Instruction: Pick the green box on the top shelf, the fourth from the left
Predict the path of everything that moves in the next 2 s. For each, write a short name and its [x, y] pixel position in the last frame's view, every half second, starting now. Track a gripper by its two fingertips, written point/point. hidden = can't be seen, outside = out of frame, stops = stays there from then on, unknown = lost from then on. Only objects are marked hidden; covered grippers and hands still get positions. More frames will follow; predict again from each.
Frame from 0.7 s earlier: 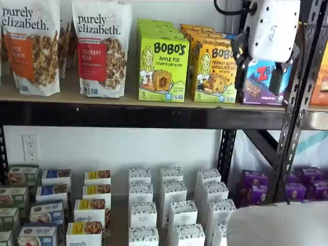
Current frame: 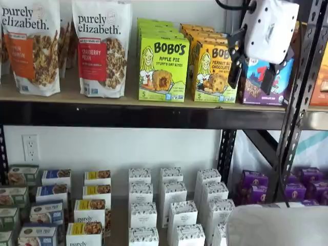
white gripper with black fingers: [233, 88]/[266, 94] [222, 80]/[255, 86] [208, 71]/[242, 77] [194, 60]/[228, 66] [186, 56]/[219, 62]

